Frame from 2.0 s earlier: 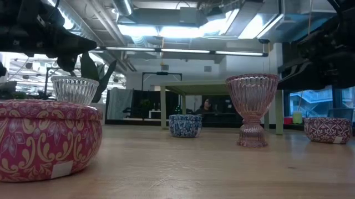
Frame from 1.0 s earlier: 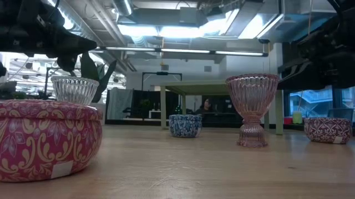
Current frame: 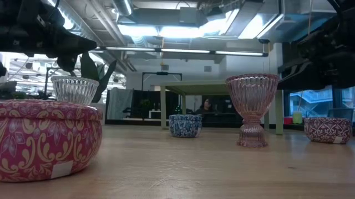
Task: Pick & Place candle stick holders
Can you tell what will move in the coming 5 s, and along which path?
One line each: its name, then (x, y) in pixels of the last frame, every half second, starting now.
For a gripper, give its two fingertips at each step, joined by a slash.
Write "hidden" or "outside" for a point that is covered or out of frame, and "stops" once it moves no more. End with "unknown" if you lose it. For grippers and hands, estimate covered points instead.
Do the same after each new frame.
robot's left gripper: (96, 46)/(96, 46) (96, 46)/(96, 46) (97, 47)/(97, 47) (98, 26)/(98, 26) outside outside outside outside outside outside outside
robot's right gripper: (278, 87)/(276, 87) (278, 87)/(276, 87) (278, 87)/(276, 87) (278, 87)/(276, 87) (277, 85)/(276, 86) (271, 57)/(269, 57) (274, 13)/(273, 15) outside outside (263, 6)/(252, 18) (259, 42)/(248, 55)

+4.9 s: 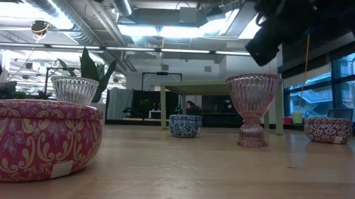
pink ribbed glass candle holder: (252, 108) (252, 108) (254, 108) (260, 104) (265, 98) (256, 70) (241, 47) (235, 48) (241, 60) (246, 66) (245, 67)
robot's right gripper: (259, 35)/(248, 48) (252, 59)/(242, 71) (254, 77)/(244, 88) (253, 89)/(249, 94) (256, 90)/(255, 92) (247, 56)/(246, 58) (234, 27)/(233, 28) (232, 36)/(232, 36) (243, 53)/(243, 54) (246, 59)/(246, 59) (246, 60)/(246, 60)

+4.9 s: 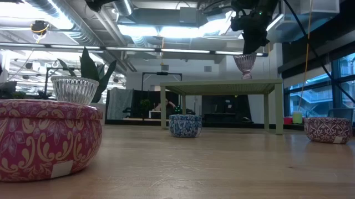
pink ribbed glass candle holder: (245, 67) (246, 69) (247, 68) (247, 67) (250, 67) (254, 69) (253, 71) (253, 72) (255, 73) stops
robot's right gripper: (246, 59)/(246, 60) (246, 64)/(246, 64) (248, 65)/(248, 65) (248, 63)/(249, 64) (253, 62)/(253, 63) (255, 64)/(255, 65) (254, 69)/(255, 70) (255, 69)/(256, 70) (255, 68)/(257, 71) (258, 70)/(260, 73) (258, 69)/(261, 73)

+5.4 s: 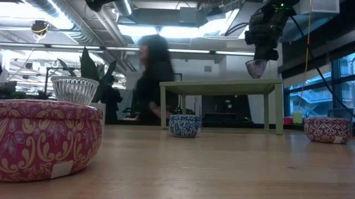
robot's right gripper: (257, 63)/(259, 67) (258, 44)/(260, 49) outside/(260, 9) outside/(264, 6) outside/(294, 13) outside outside outside outside outside (320, 9)/(315, 12)

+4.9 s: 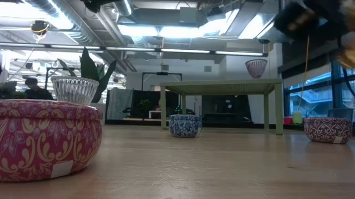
amber ribbed glass candle holder: (352, 49) (263, 7) (232, 13) (227, 31) (222, 48) (224, 64) (225, 66) (225, 72) stops
robot's right gripper: (348, 13)/(344, 16) outside (232, 18)/(231, 19) (222, 39)/(222, 40) (224, 47)/(224, 48) (226, 61)/(227, 62) (227, 64)/(228, 64) (227, 71)/(227, 72) stops

